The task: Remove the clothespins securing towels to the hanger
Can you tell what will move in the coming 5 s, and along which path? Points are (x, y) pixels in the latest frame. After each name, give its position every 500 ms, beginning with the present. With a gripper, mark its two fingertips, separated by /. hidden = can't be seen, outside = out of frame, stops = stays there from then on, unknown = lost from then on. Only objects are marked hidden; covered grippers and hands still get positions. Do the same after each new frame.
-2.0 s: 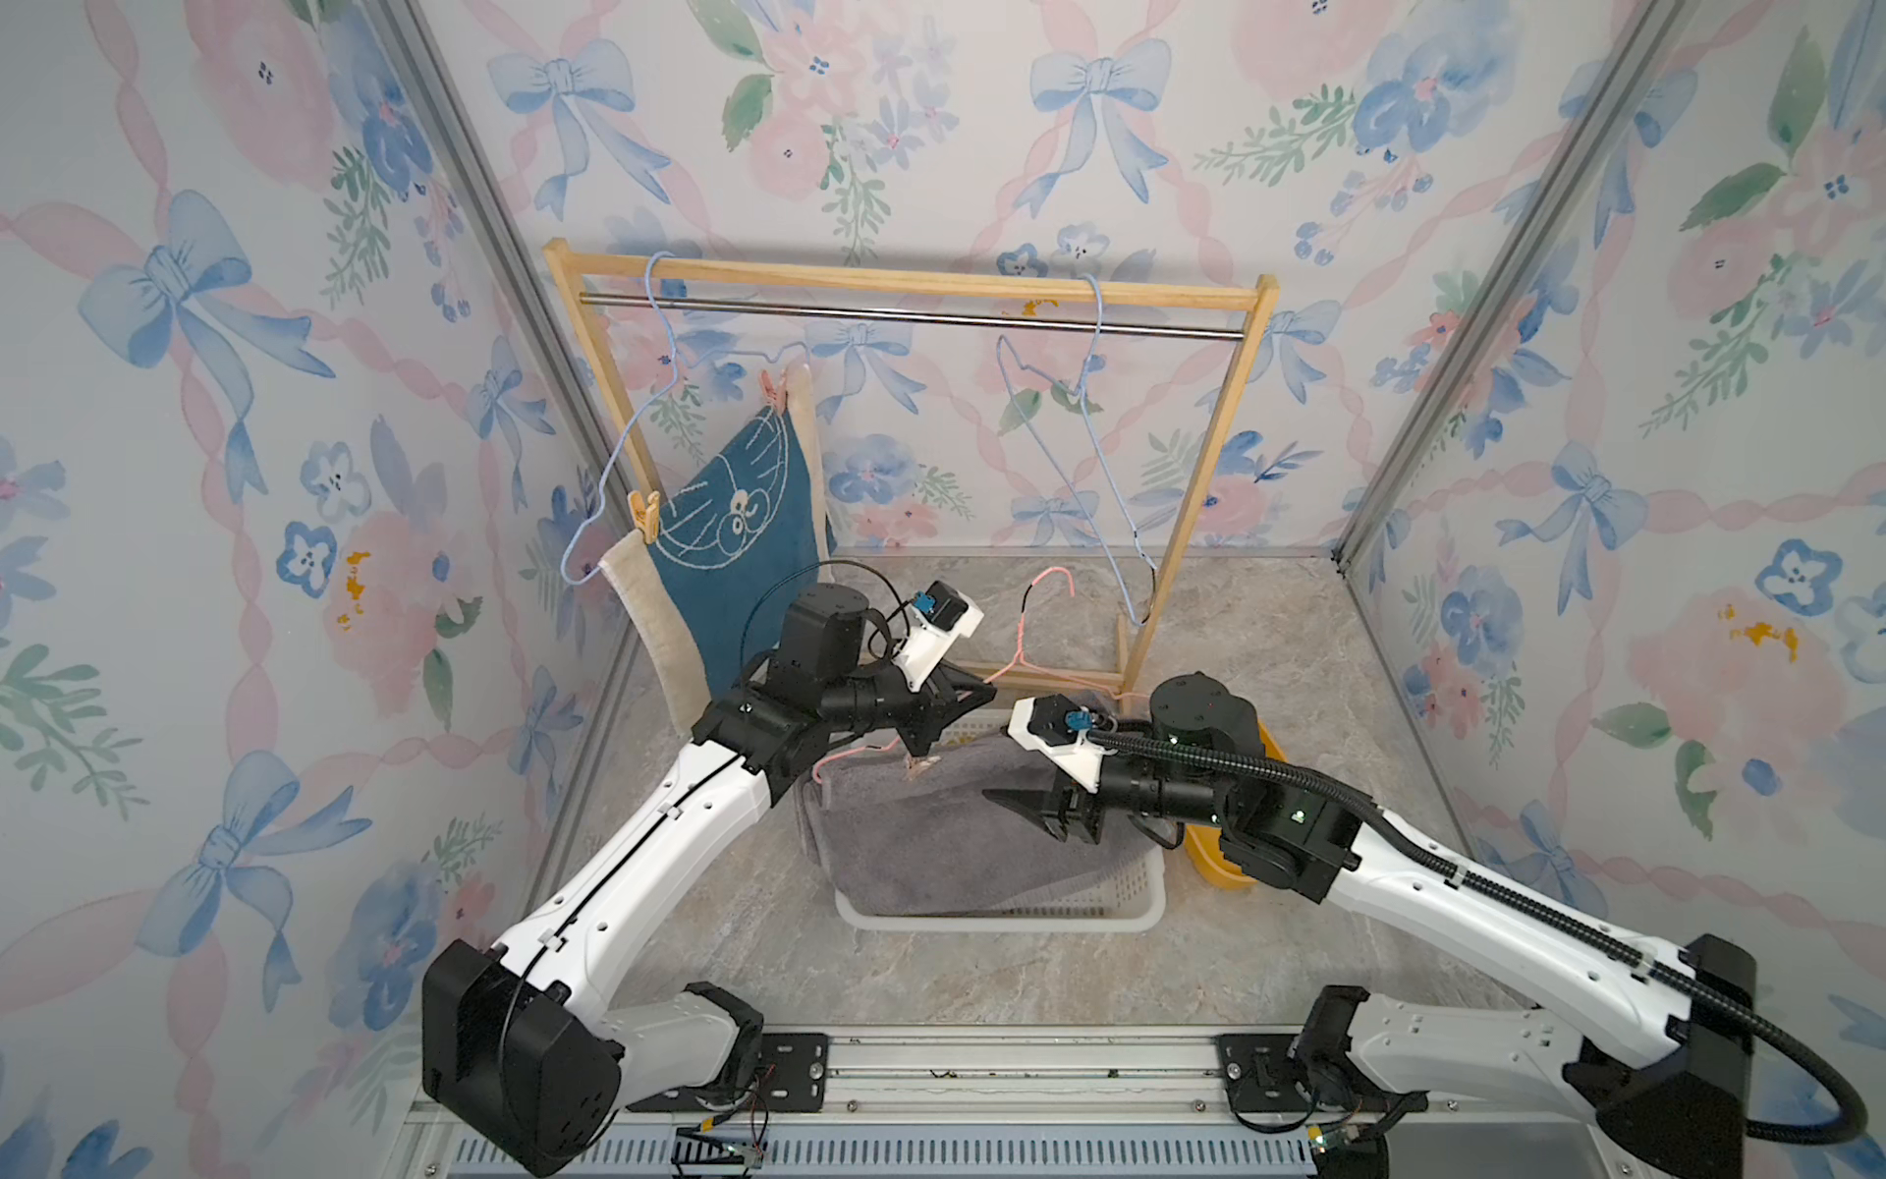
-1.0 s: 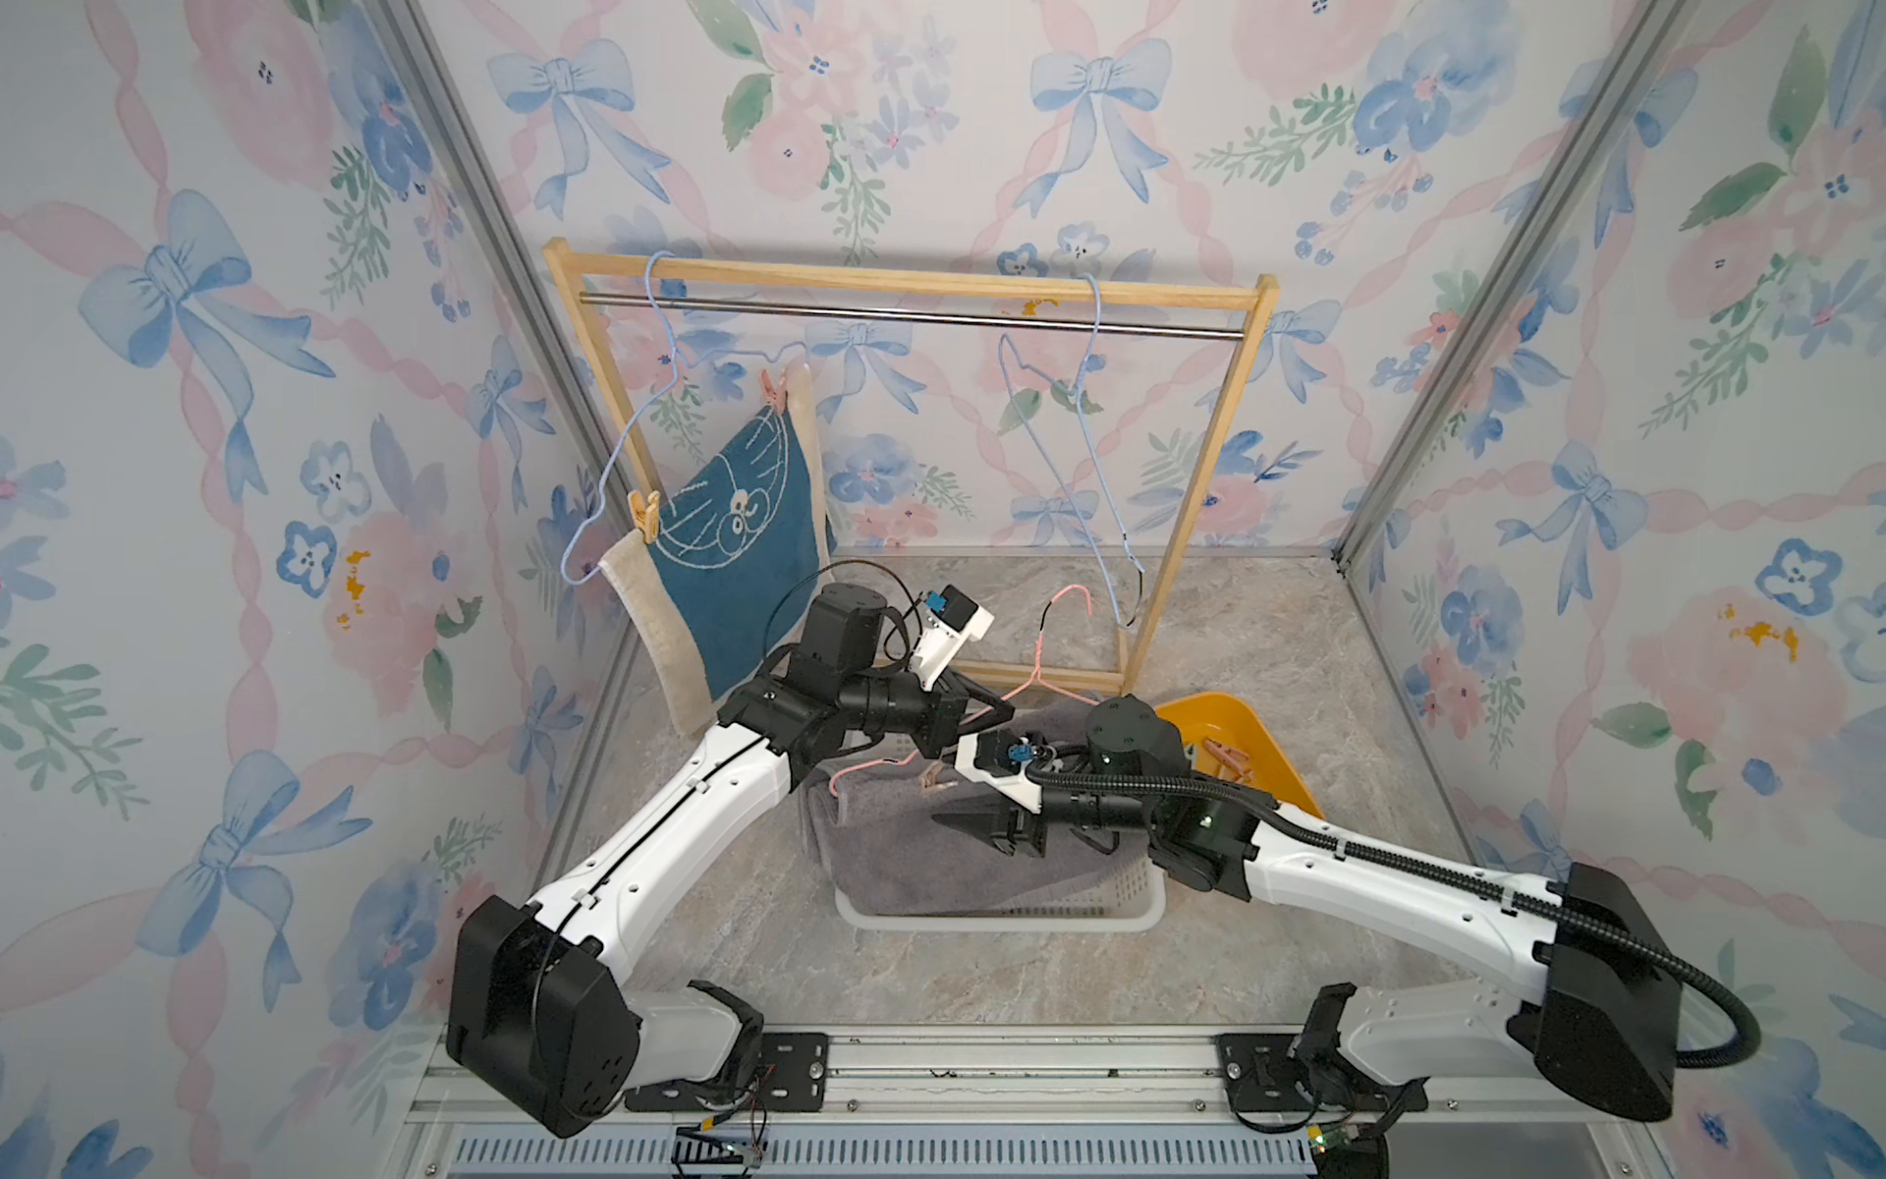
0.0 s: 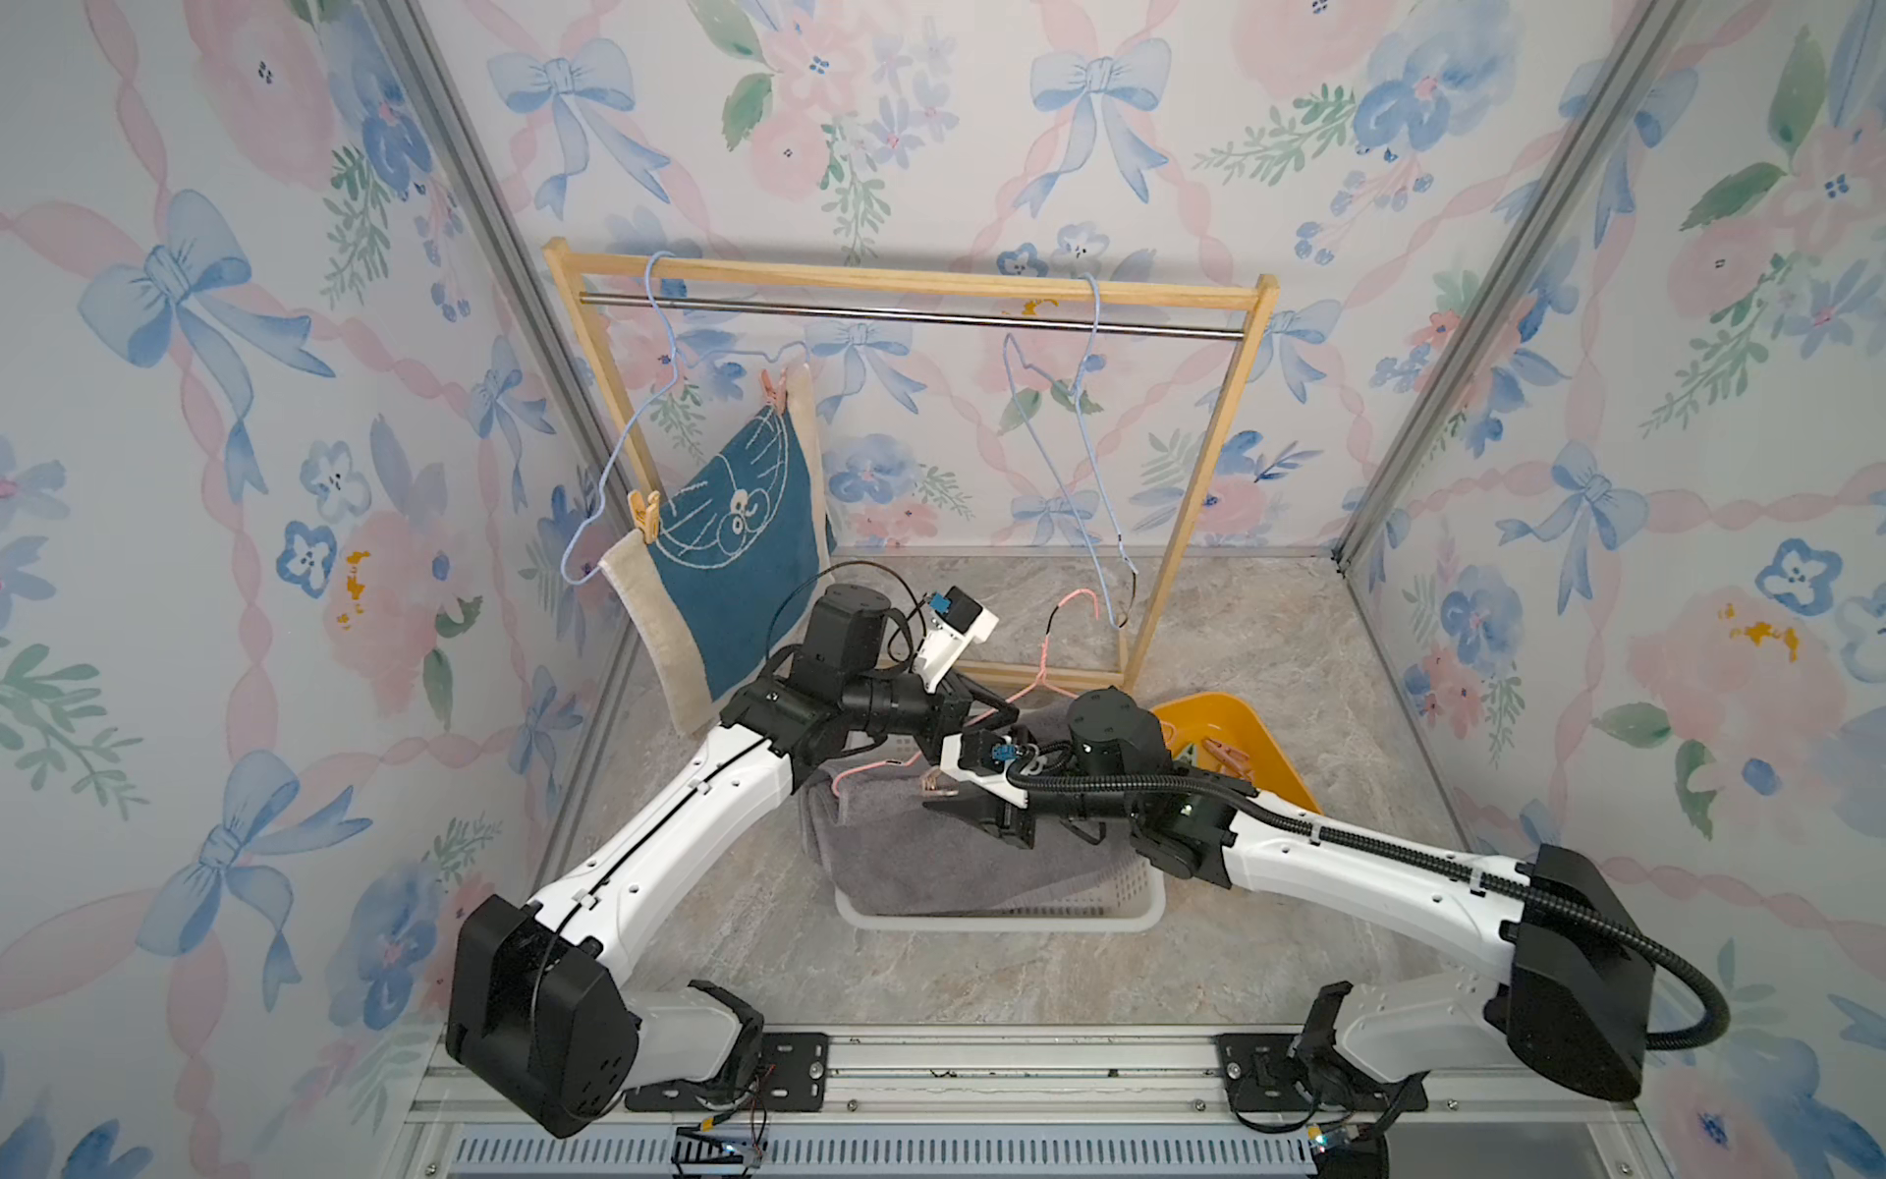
pale pink clothespin: (937, 781) (931, 779) (938, 772) (982, 765) (1080, 752) (1148, 741) (1182, 759) (1212, 776) stops
robot's right gripper: (926, 804)/(932, 763) (926, 785)/(928, 768) (937, 776)/(940, 762) (977, 770)/(980, 755) (1086, 746)/(1092, 734) (1210, 688)/(1220, 685) (1213, 729)/(1223, 728) (1202, 760)/(1213, 759) (1199, 763)/(1210, 762) (1192, 759)/(1228, 756) (1230, 679)/(1279, 677)

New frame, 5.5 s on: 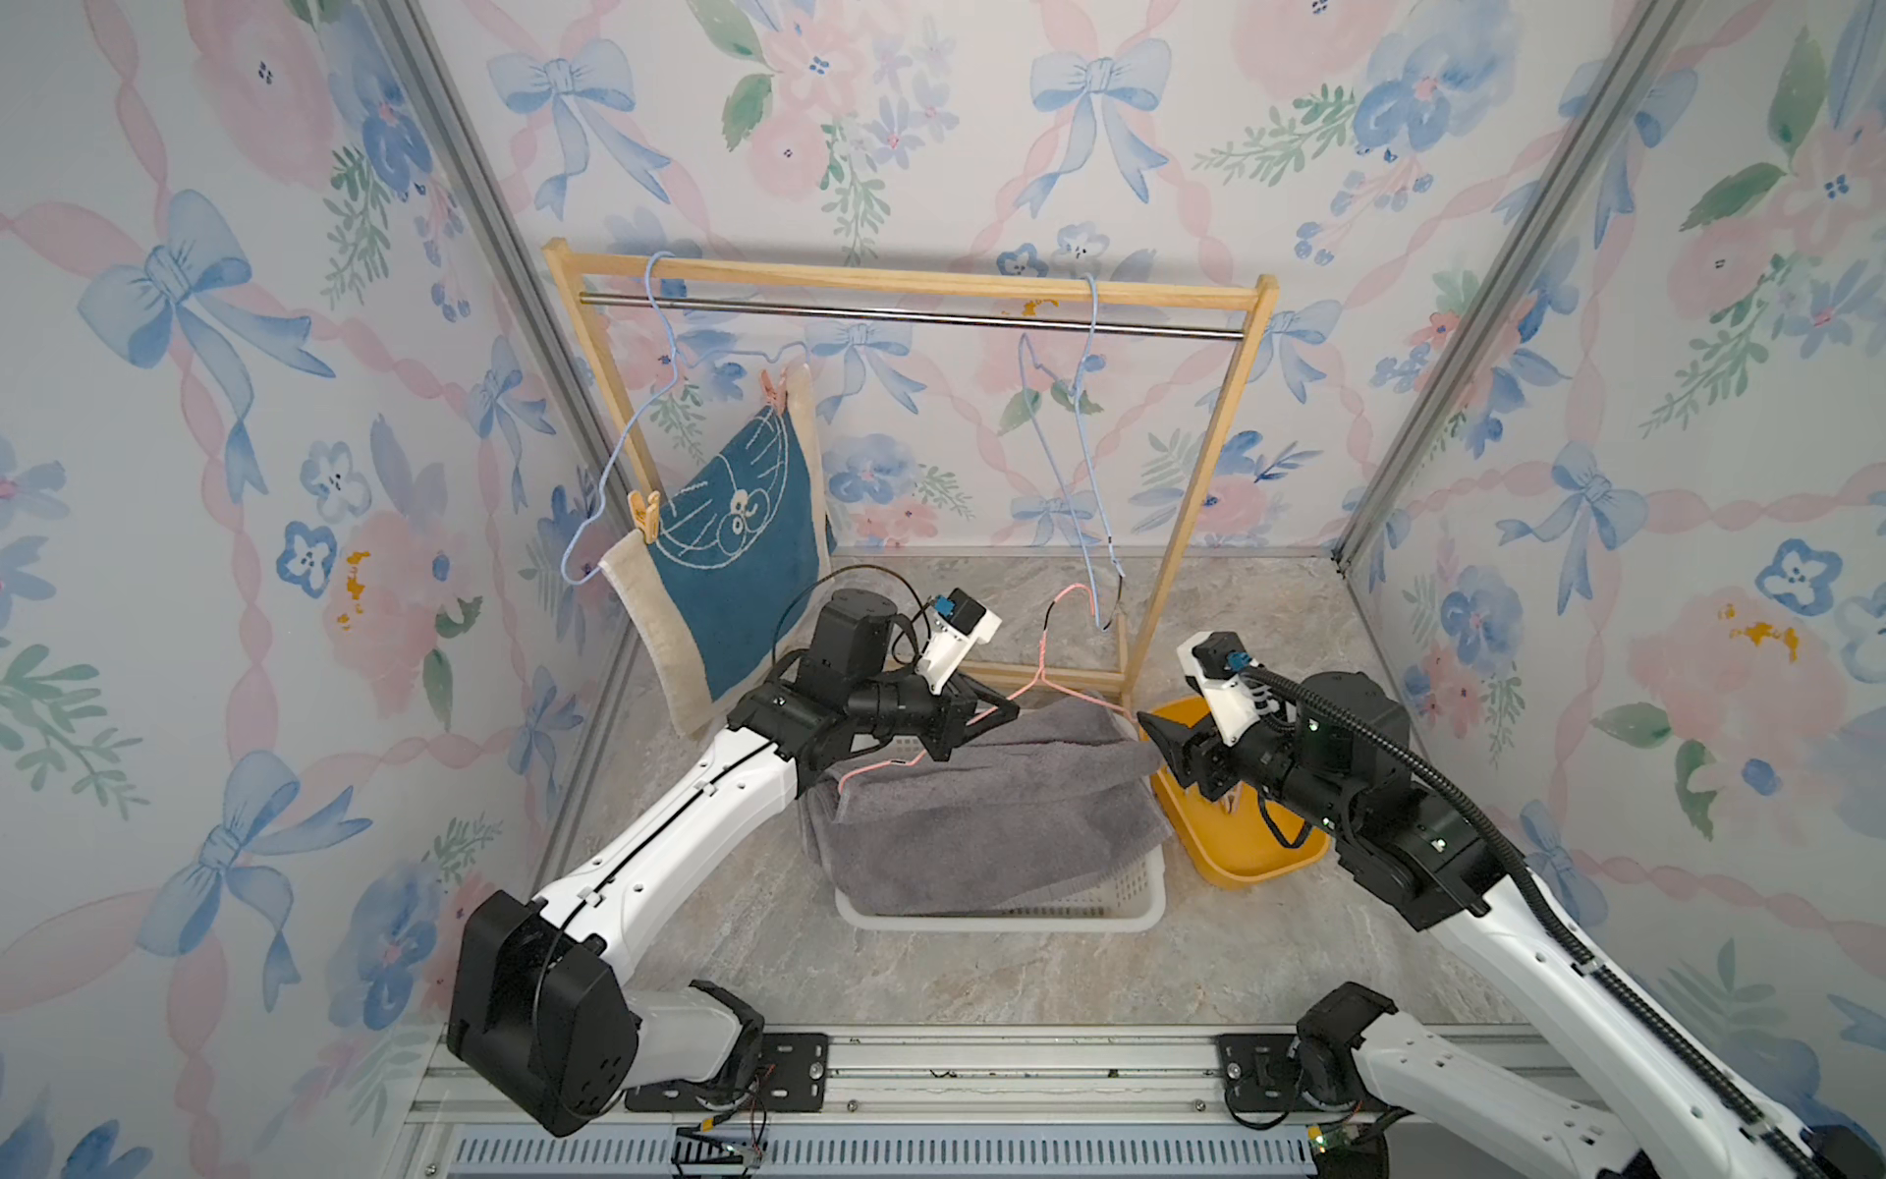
pink wire hanger: (1005, 725) (999, 722) (999, 722) (999, 722) (996, 719) (996, 719) (993, 704) (963, 667) (923, 624) (879, 603) (831, 595)
gray towel: (984, 816) (978, 814) (978, 814) (978, 814) (978, 814) (978, 814) (984, 814) (989, 784) (994, 734) (999, 694) (1004, 662)
robot's left gripper: (1014, 710)/(1015, 712) (1009, 708)/(1010, 710) (1008, 707)/(1009, 708) (1007, 708)/(1009, 710) (1007, 707)/(1009, 708) (1005, 704)/(1007, 706) (994, 689)/(995, 690) (947, 650)/(949, 652) (878, 617)/(880, 618) (839, 611)/(841, 612) (784, 605)/(787, 605)
robot's right gripper: (1138, 716)/(1185, 680) (1054, 796)/(1085, 741) (1019, 806)/(1043, 753) (1003, 796)/(1023, 751) (1004, 774)/(1012, 755) (1006, 763)/(1008, 758) (1020, 731)/(1021, 727) (1035, 698)/(1037, 694) (1062, 660)/(1065, 656) (1092, 608)/(1096, 603) (1093, 511)/(1097, 506)

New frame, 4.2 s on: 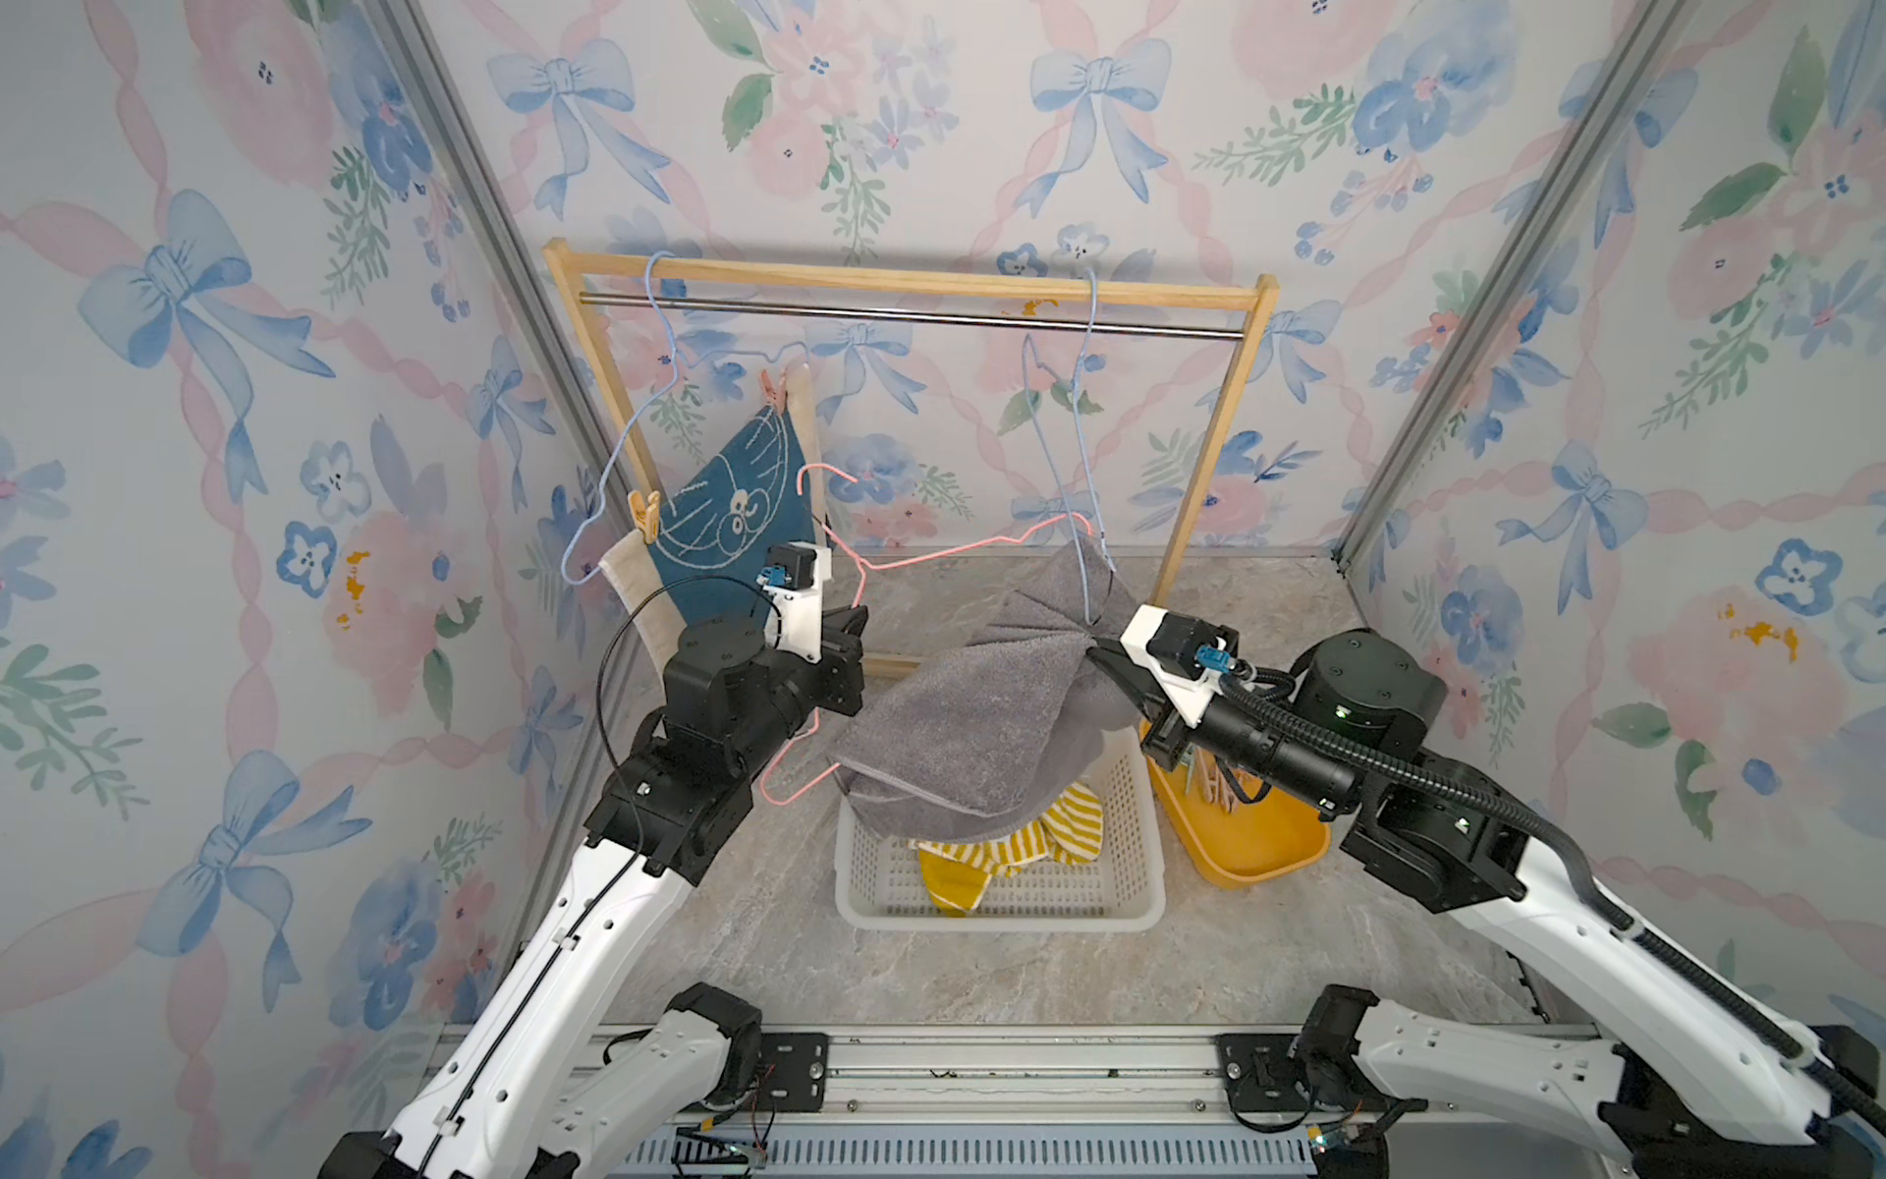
pink wire hanger: (908, 607) (860, 600) (812, 592) (791, 589) (788, 587) (785, 585) (784, 584) (784, 584) (786, 579) (801, 553) (830, 501)
gray towel: (996, 713) (1001, 681) (1006, 649) (1046, 640) (1109, 646) (1051, 730) (991, 793) (982, 804) (980, 806) (996, 787) (996, 787)
thin blue wire hanger: (1073, 451) (1055, 441) (1038, 431) (1023, 426) (1008, 423) (1005, 425) (1003, 438) (994, 444) stops
robot's left gripper: (858, 611)/(861, 612) (826, 614)/(829, 614) (760, 605)/(762, 605) (739, 615)/(742, 615) (749, 609)/(752, 608) (749, 603)/(752, 603) (745, 601)/(748, 601) (745, 600)/(748, 600) (748, 600)/(750, 600) (792, 554)/(795, 554) (798, 490)/(801, 490)
robot's right gripper: (1085, 644)/(1088, 639) (1088, 571)/(1091, 565) (1116, 499)/(1119, 495) (1178, 439)/(1182, 435) (1164, 445)/(1167, 442) (1034, 585)/(1036, 581) (993, 724)/(995, 721) (954, 801)/(956, 798) (950, 844)/(955, 835) (967, 828)/(1005, 760) (1013, 769)/(1049, 707)

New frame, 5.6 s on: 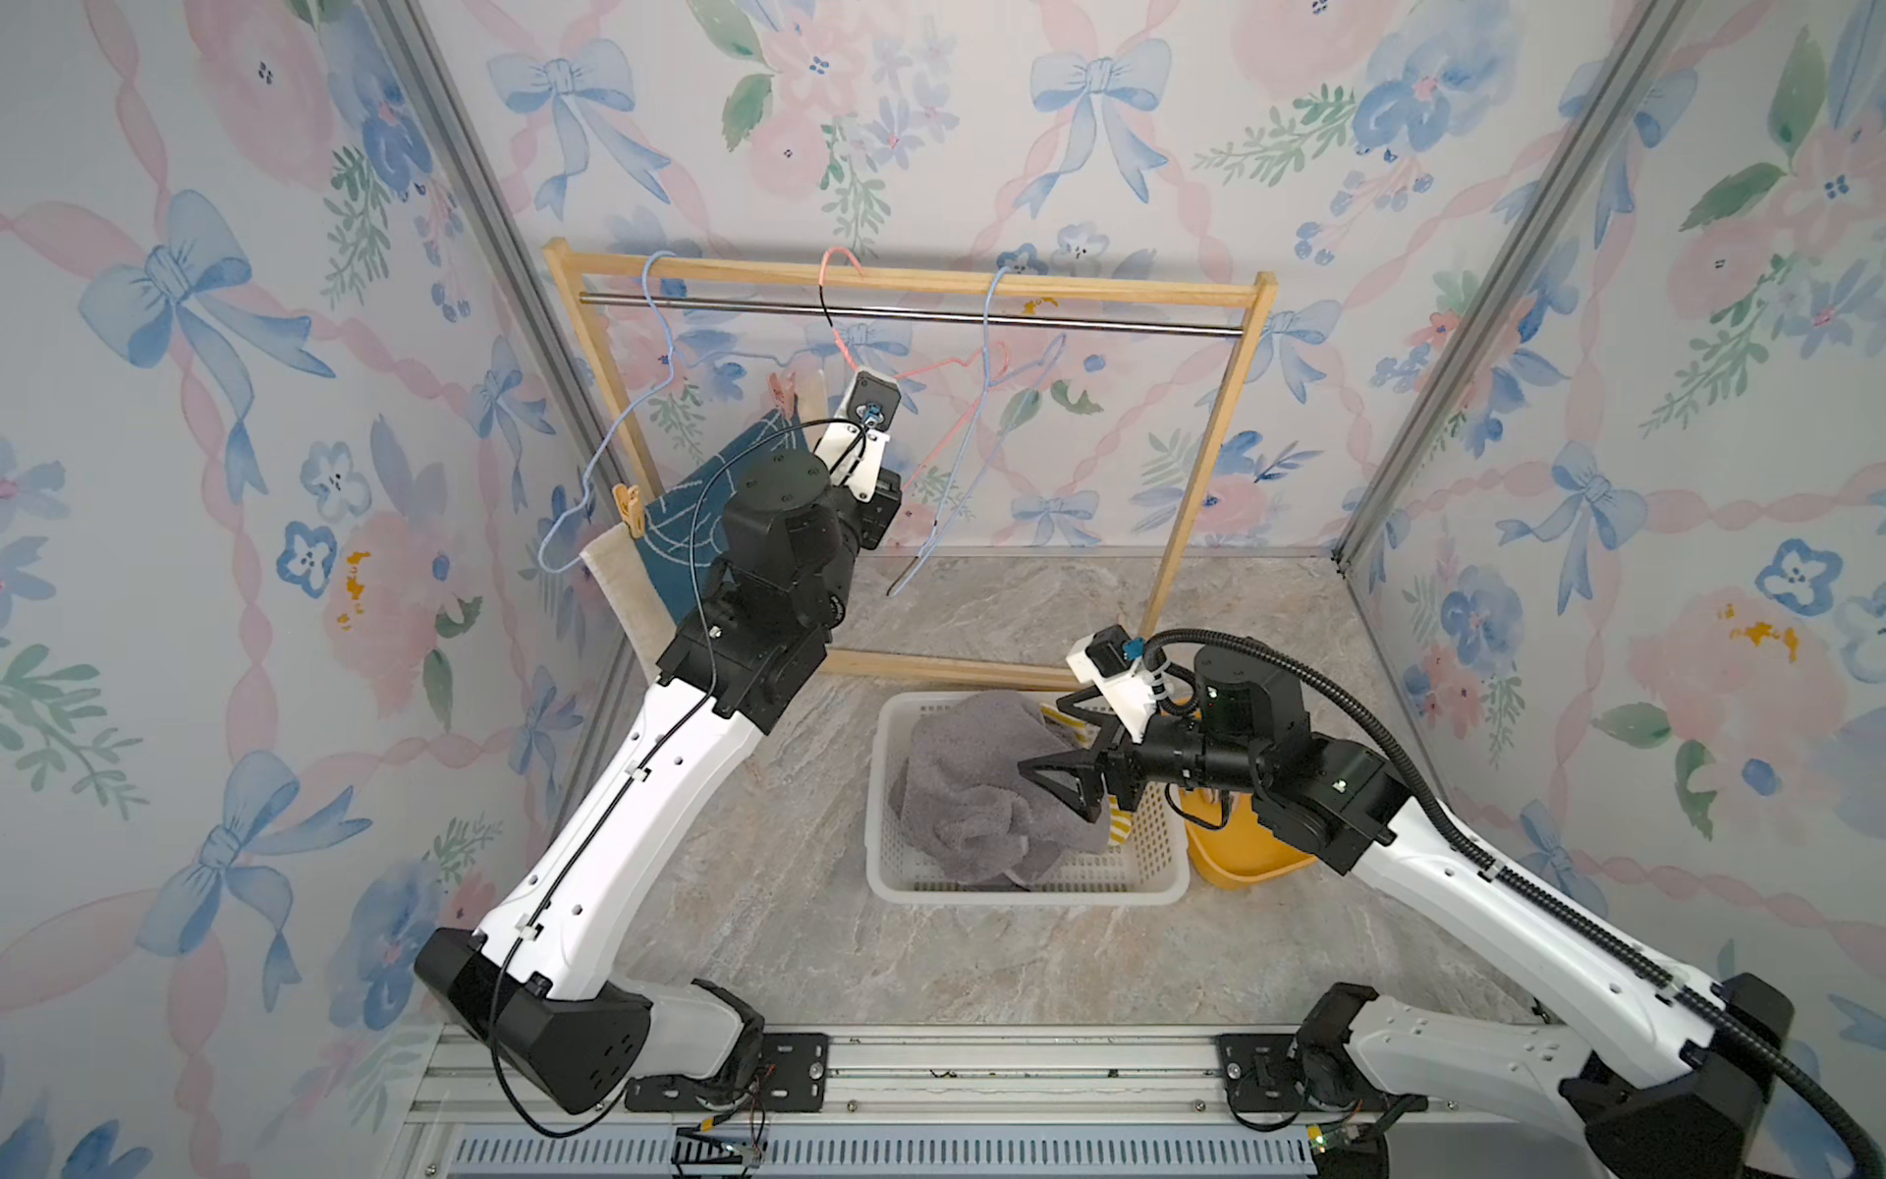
pink wire hanger: (863, 439) (891, 415) (918, 398) (930, 413) (924, 437) (920, 442) (918, 442) (920, 443) (930, 444) stops
yellow clothespin: (631, 507) (631, 507) (631, 507) (635, 500) (639, 500) hidden hidden hidden hidden (666, 510) (672, 511)
robot's left gripper: (845, 427)/(848, 428) (872, 392)/(875, 393) (893, 379)/(896, 380) (907, 390)/(910, 392) (905, 417)/(907, 419) (860, 420)/(905, 442) (791, 441)/(861, 466) (656, 415)/(744, 428) (562, 370)/(651, 367) (621, 385)/(699, 388) (630, 393)/(692, 396)
robot's right gripper: (1021, 765)/(1059, 705) (1021, 766)/(1058, 707) (1024, 765)/(1061, 708) (1025, 767)/(1063, 711) (1020, 768)/(1057, 712) (1020, 766)/(1058, 711) (1025, 756)/(1063, 703) (1095, 652)/(1140, 611) (1084, 606)/(1121, 577) stops

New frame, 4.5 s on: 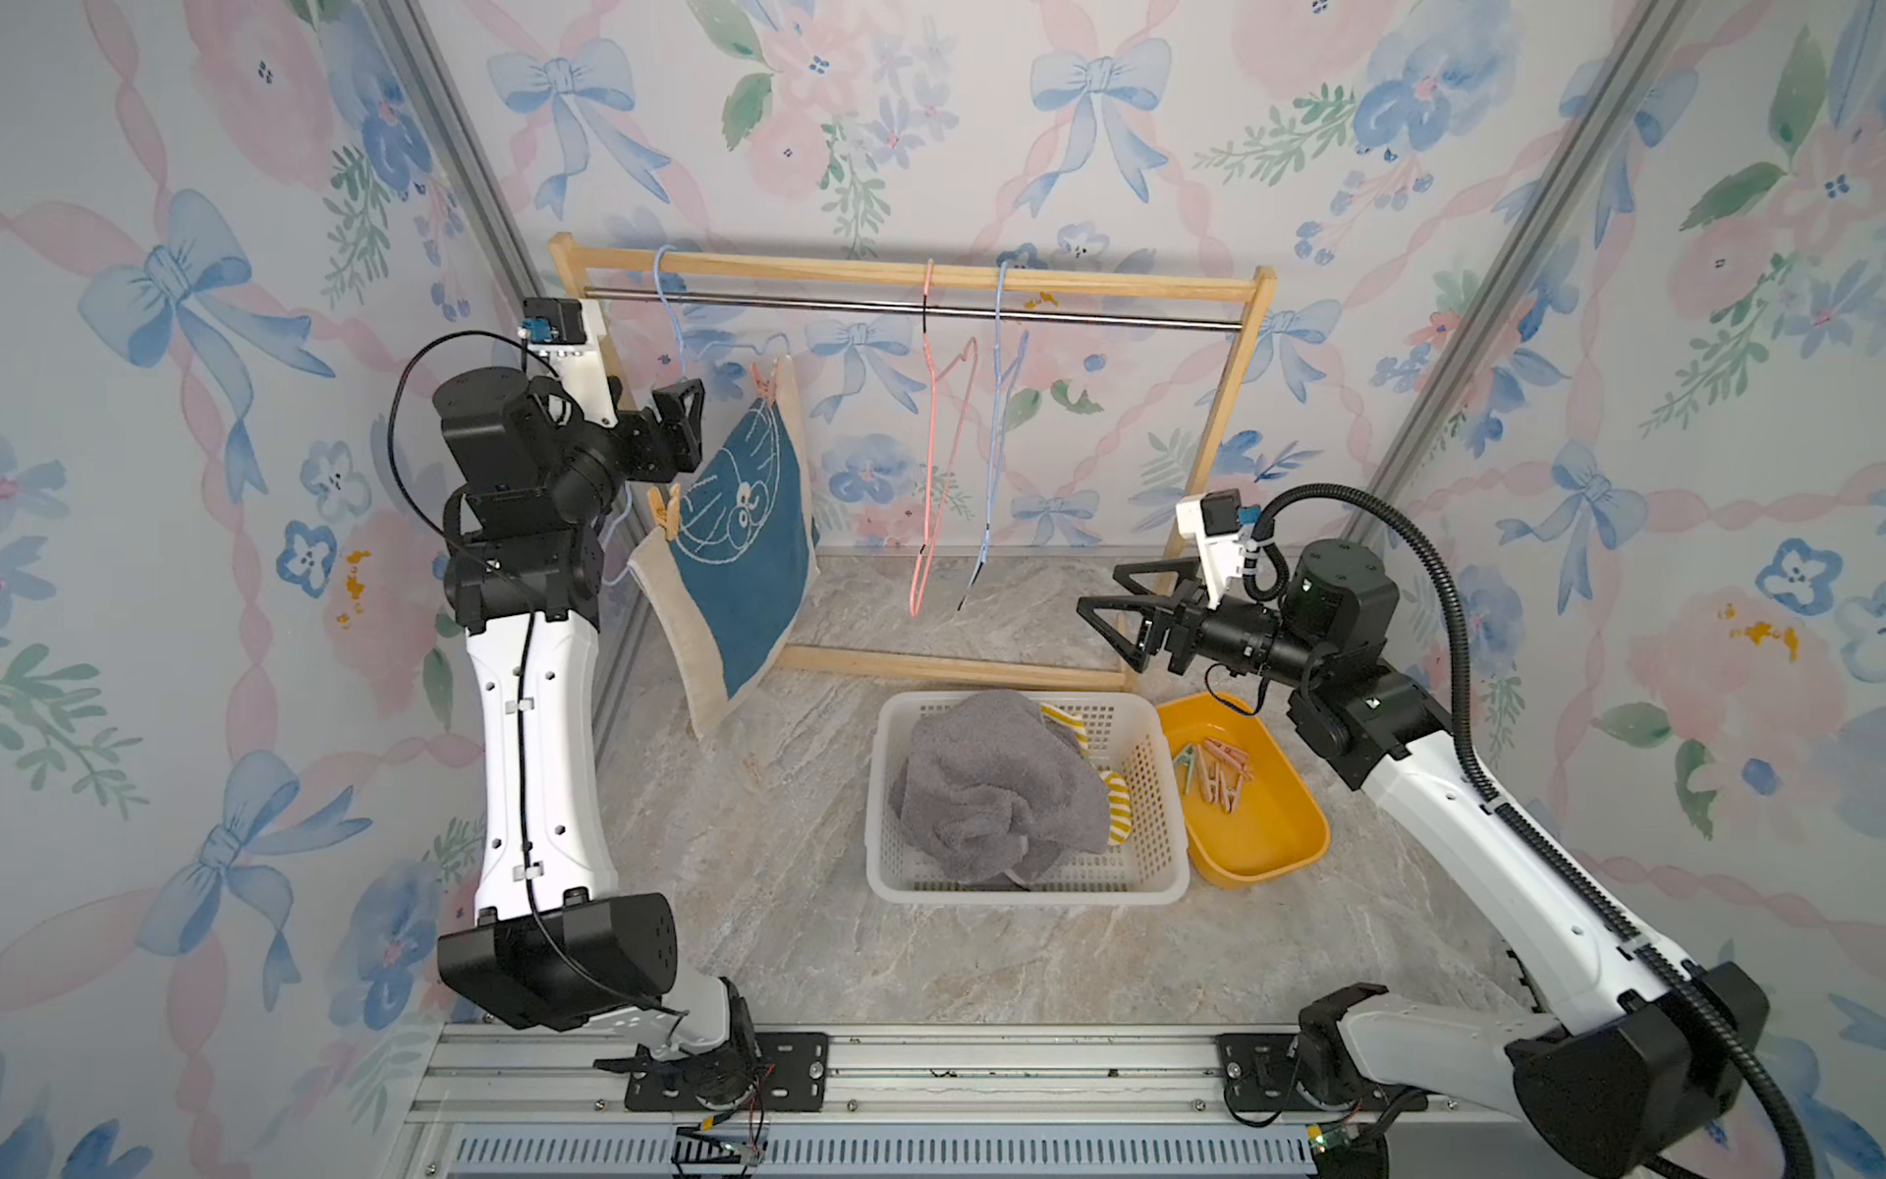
teal and cream towel: (728, 551) (729, 551) (730, 551) (728, 550) (728, 545) (731, 516) (734, 542) (737, 568) (751, 591) (805, 600) (859, 609)
light blue hanger: (687, 421) (689, 421) (692, 421) (693, 419) (696, 410) (690, 383) (694, 423) (698, 463) (711, 499) (760, 517) (809, 535)
yellow clothespin: (666, 510) (672, 511) (678, 512) (684, 511) (690, 504) (684, 483) (684, 525) (684, 568) (687, 608) (705, 641) (724, 674)
salmon clothespin: (766, 383) (762, 381) (759, 378) (750, 374) (743, 365) (734, 333) (741, 359) (749, 386) (770, 409) (847, 422) (924, 434)
robot's left gripper: (621, 385)/(699, 388) (630, 393)/(692, 396) (653, 396)/(686, 398) (678, 396)/(681, 396) (692, 388)/(695, 388) (684, 362)/(687, 363) (686, 377)/(689, 378) (690, 415)/(693, 416) (699, 478)/(702, 478) (718, 533)/(721, 534) (756, 562)/(759, 564)

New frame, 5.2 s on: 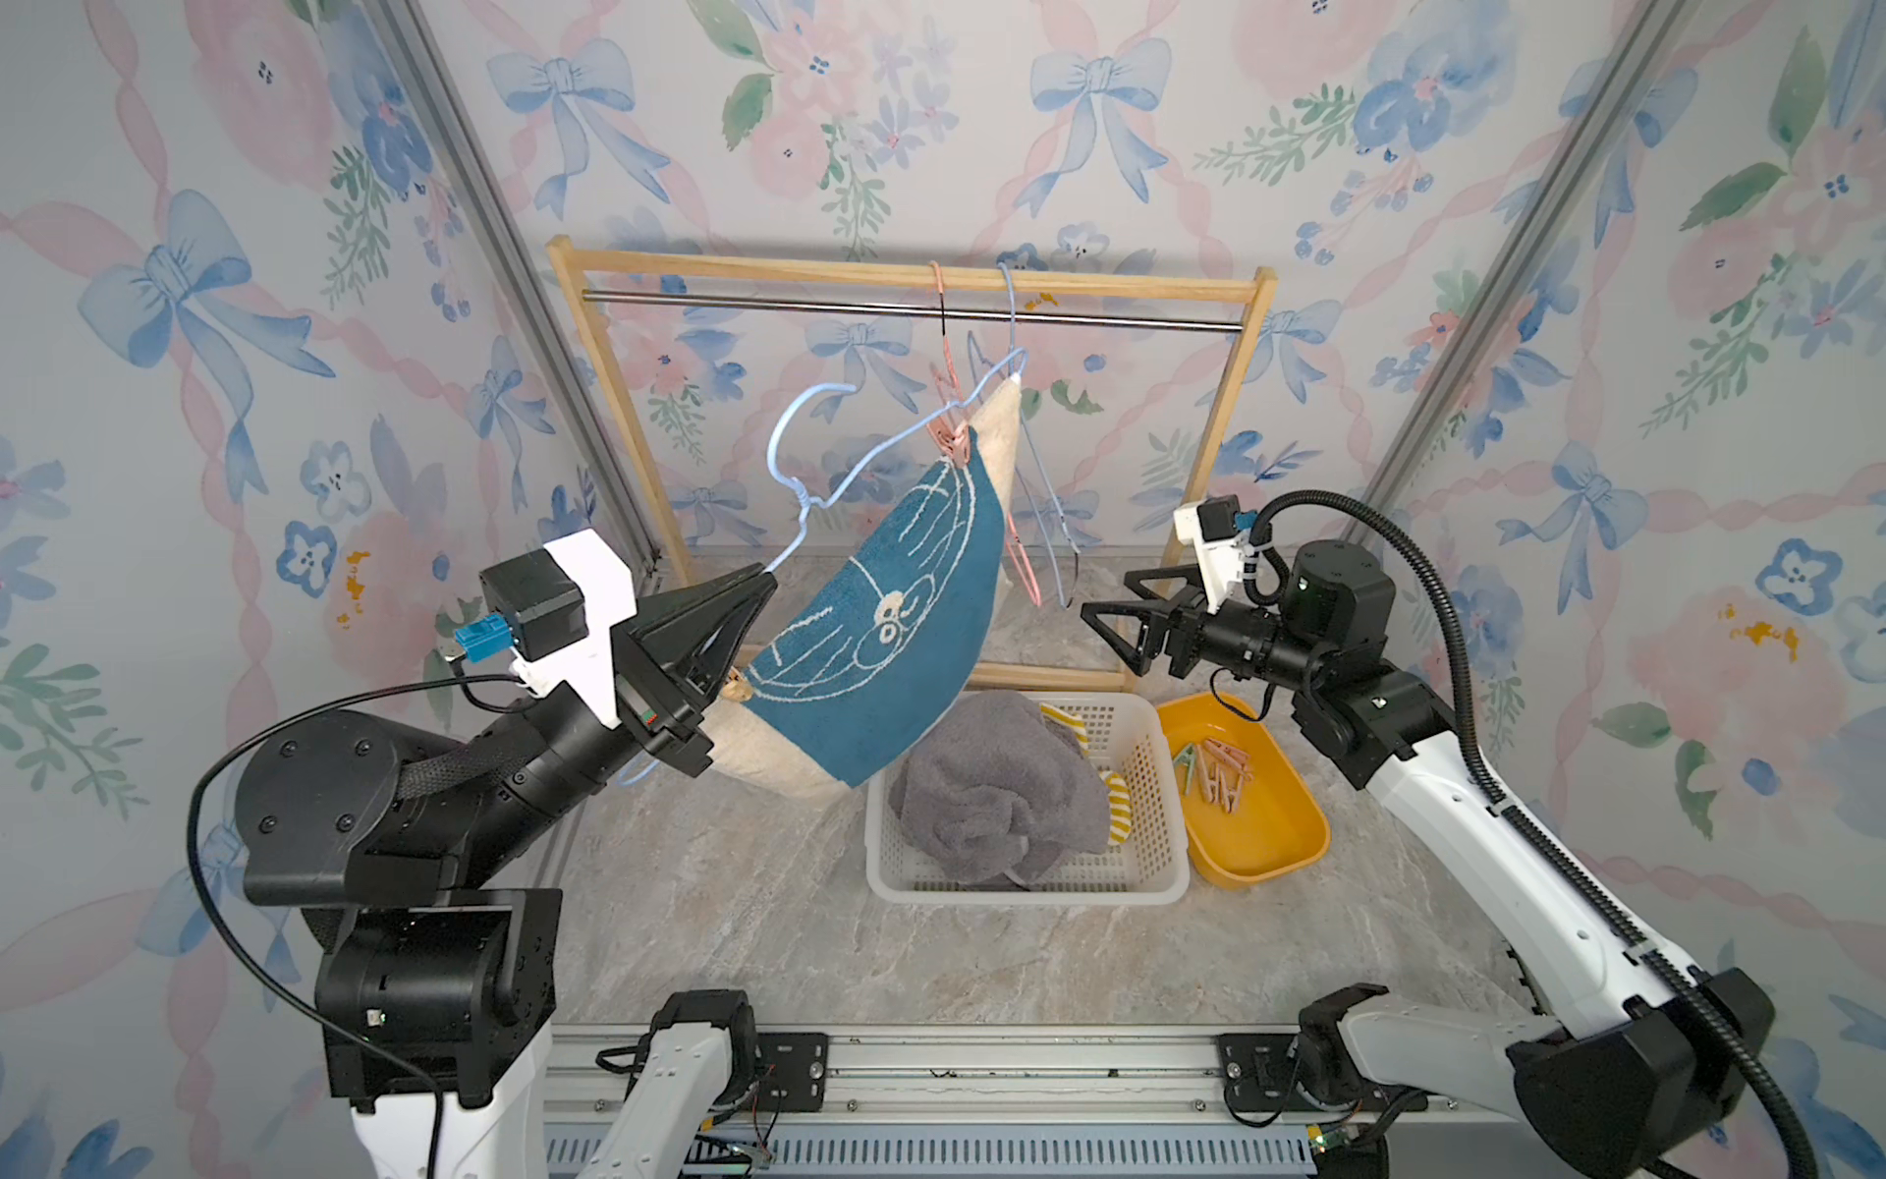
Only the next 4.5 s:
pink wire hanger: (972, 442) (959, 442) (945, 442) (936, 441) stops
teal and cream towel: (881, 613) (939, 659) (997, 704) (1013, 738) (1003, 764) (993, 790) stops
light blue hanger: (828, 542) (904, 568) (980, 594) (1008, 625) (1004, 660) (999, 696) stops
yellow clothespin: (731, 687) (793, 690) (856, 694) (889, 711) (903, 737) (916, 763) stops
salmon clothespin: (955, 439) (1035, 502) (1114, 564) (1139, 610) (1126, 644) (1114, 678) (1110, 686) (1106, 694) stops
thin blue wire hanger: (1020, 439) (1010, 435) (1000, 432) (994, 428) stops
robot's left gripper: (765, 568)/(768, 571) (801, 554)/(803, 557) (922, 604)/(923, 608) (960, 624)/(961, 626) (982, 665)/(983, 667) stops
robot's right gripper: (1086, 608)/(1127, 578) (1144, 584)/(1198, 566) (1199, 578)/(1256, 576) (1260, 586)/(1324, 591) (1199, 623)/(1262, 611) (1114, 703)/(1165, 642) (1042, 779)/(1069, 695) (995, 808)/(1013, 719) (956, 834)/(963, 748) (937, 828)/(942, 750)

